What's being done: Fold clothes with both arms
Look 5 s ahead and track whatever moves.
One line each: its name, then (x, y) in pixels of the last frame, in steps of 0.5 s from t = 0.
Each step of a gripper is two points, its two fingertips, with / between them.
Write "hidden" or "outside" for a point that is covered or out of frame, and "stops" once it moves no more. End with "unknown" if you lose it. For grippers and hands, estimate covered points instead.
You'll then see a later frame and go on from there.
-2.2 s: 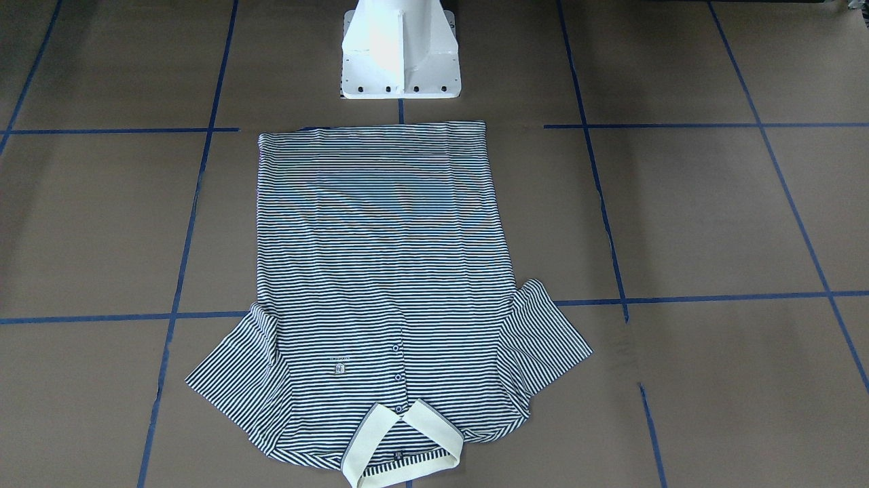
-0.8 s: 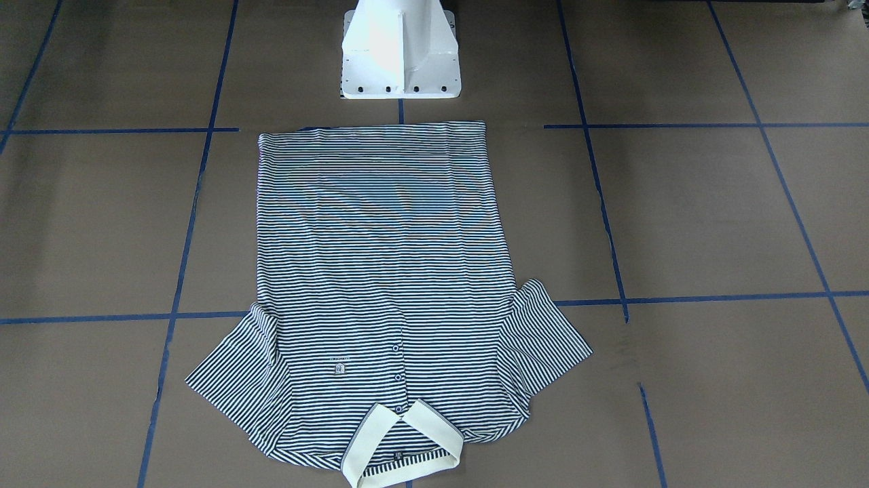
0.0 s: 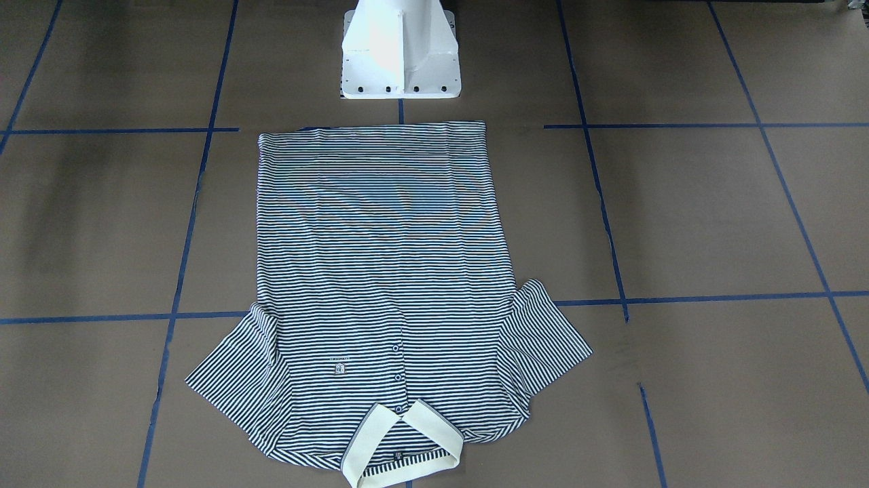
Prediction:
robot's right gripper: outside (97, 366)/(48, 366) (193, 383)/(150, 382) (215, 375)/(174, 375) (212, 377)/(174, 376) (212, 379)/(175, 378) (210, 379)/(179, 378) (201, 380)/(192, 380) (216, 385)/(215, 385) (274, 377)/(273, 377) (311, 379)/(310, 379)

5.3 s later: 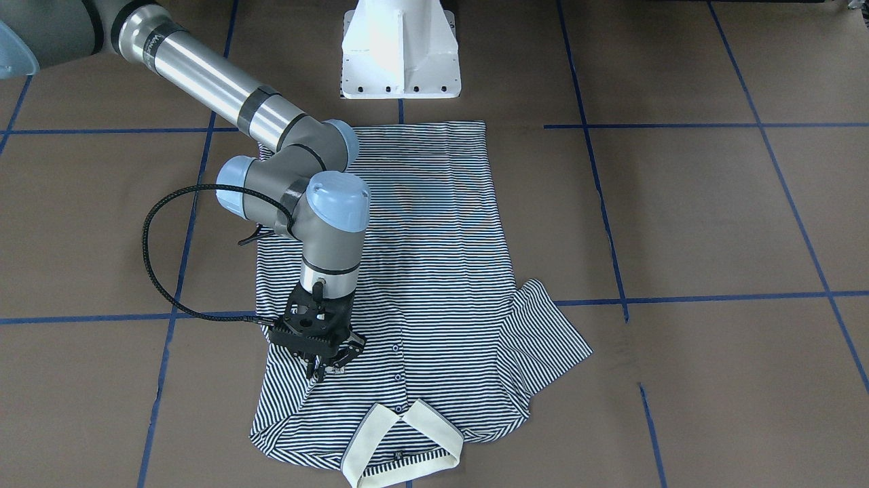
robot's left gripper: outside outside outside (739, 336)/(676, 316) (634, 331)/(588, 329) (606, 345)/(571, 349) (607, 357)/(571, 358) (605, 357)/(571, 358) (601, 354)/(567, 355) (597, 352)/(565, 353) (592, 353)/(569, 353)
robot's right gripper: (320, 379)/(315, 378) (350, 381)/(307, 375) (230, 391)/(156, 395) (23, 374)/outside outside outside stops

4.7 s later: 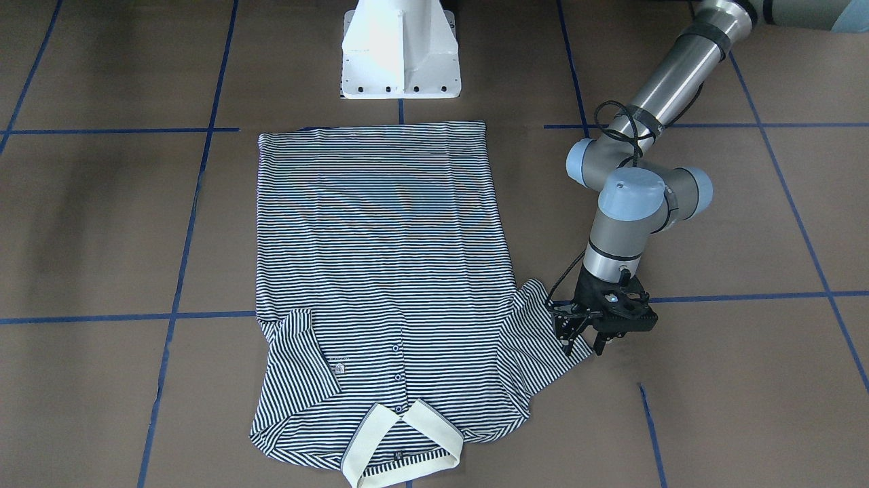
robot's left gripper: (596, 352)/(565, 352) (581, 354)/(577, 354) (560, 349)/(558, 349) (500, 344)/(499, 344) (471, 353)/(469, 353) (483, 318)/(434, 319) (501, 248)/(447, 238) (497, 182)/(449, 169) (488, 144)/(445, 136) (492, 133)/(460, 131) (491, 130)/(464, 129)
robot's right gripper: outside outside outside outside outside outside (64, 265)/outside (204, 178)/(152, 181) (273, 141)/(227, 141) (281, 135)/(236, 135) (281, 135)/(237, 135)

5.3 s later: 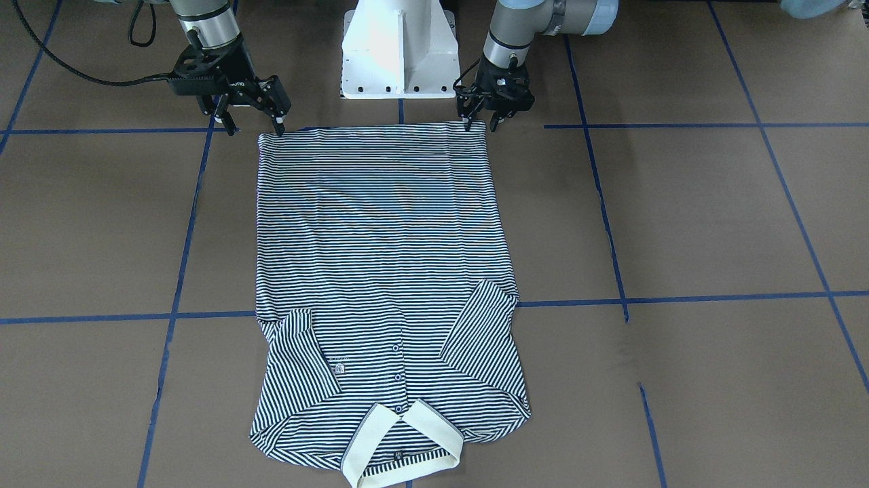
robot's right gripper: (281, 135)/(237, 135) (282, 135)/(237, 135) (282, 135)/(237, 135) (282, 135)/(237, 135) (282, 135)/(237, 135) (284, 136)/(242, 135) (293, 141)/(259, 139) (283, 144)/(254, 141) (280, 148)/(251, 146) (279, 149)/(255, 147) (272, 149)/(268, 148)

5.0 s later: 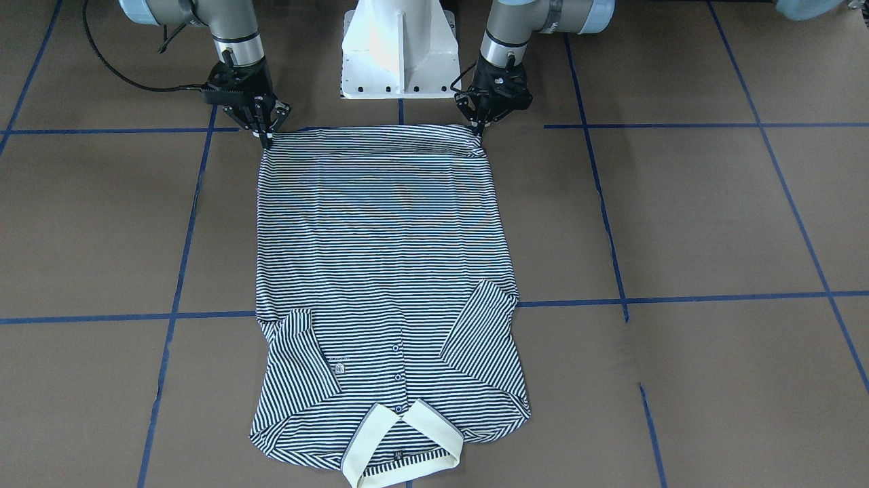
striped polo shirt: (386, 300) (386, 298) (381, 250) (379, 253) (378, 271) (381, 298) (383, 312) stops
robot's left gripper: (476, 135)/(475, 135) (475, 127)/(474, 127) (474, 61)/(473, 61) (493, 69)/(492, 69) (499, 155)/(499, 155) (512, 250)/(512, 250) (512, 313)/(512, 313) (526, 335)/(525, 335) (526, 335)/(525, 335) (544, 314)/(507, 309) (530, 244)/(488, 236)
robot's right gripper: (272, 149)/(268, 148) (274, 138)/(273, 138) (261, 73)/(261, 73) (250, 61)/(249, 61) (225, 136)/(225, 136) (234, 252)/(234, 252) (254, 344)/(254, 344) (247, 363)/(247, 363) (245, 365)/(242, 364) (256, 371)/(205, 366) (253, 371)/(193, 368)

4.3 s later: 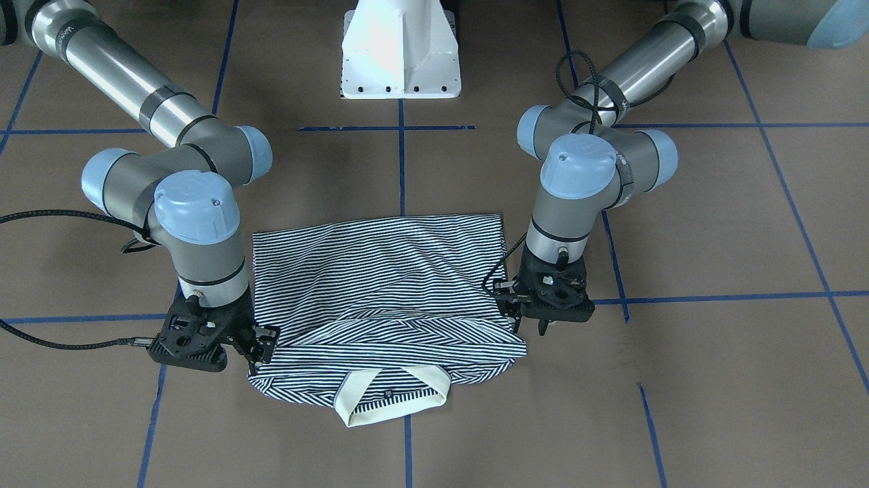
striped polo shirt: (384, 312) (384, 312) (384, 312) (384, 312) (391, 313) (408, 317) (434, 334) (463, 354) (485, 370) stops
robot's left gripper: (537, 331)/(516, 329) (543, 269)/(494, 259) (508, 226)/(481, 222) (501, 222)/(483, 220) (489, 217)/(487, 216) (527, 245)/(527, 245) (612, 356)/(611, 356) (638, 445)/(636, 445) (694, 452)/(647, 443) (711, 439)/(648, 424) (710, 438)/(647, 422)
robot's right gripper: (254, 371)/(221, 366) (255, 370)/(195, 367) (251, 371)/(191, 369) (251, 371)/(191, 369) (251, 371)/(191, 369) (251, 371)/(192, 369) (251, 371)/(192, 368) (256, 370)/(197, 367) (313, 361)/(259, 354) (373, 358)/(336, 348) (382, 360)/(348, 347)

